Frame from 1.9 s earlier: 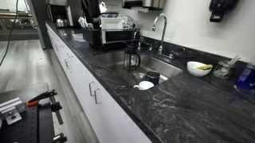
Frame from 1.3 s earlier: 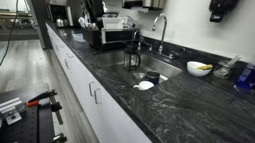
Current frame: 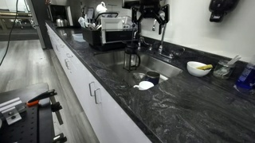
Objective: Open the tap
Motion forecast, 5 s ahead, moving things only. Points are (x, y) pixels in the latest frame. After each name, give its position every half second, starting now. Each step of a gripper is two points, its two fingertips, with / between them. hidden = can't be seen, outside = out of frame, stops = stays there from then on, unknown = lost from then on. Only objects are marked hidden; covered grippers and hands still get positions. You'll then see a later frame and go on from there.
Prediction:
gripper: (160, 33)/(141, 33) (160, 33)/(141, 32) (169, 36)/(149, 37) (180, 34)/(161, 39) (179, 37)/(162, 42) (179, 40)/(163, 44) (182, 42)/(167, 46) (185, 43)/(170, 47) (185, 45)/(171, 48) (184, 44)/(170, 48) (186, 46)/(172, 50)

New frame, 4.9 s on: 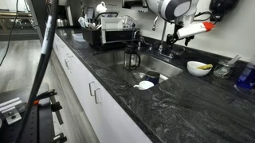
chrome tap lever handle: (178, 52) (178, 52) (178, 52) (177, 52) (176, 52) (175, 52) (173, 52) (171, 52) (169, 52) (166, 51) (166, 51)
gripper: (185, 46)/(172, 49) (187, 49)/(173, 53) (184, 51)/(175, 53) (183, 51)/(180, 52) (181, 52)/(178, 52) (178, 52)/(176, 52) (174, 51)/(173, 51) (173, 51)/(171, 51) (170, 50)/(168, 50) (162, 45)/(155, 45) (168, 39)/(155, 39)

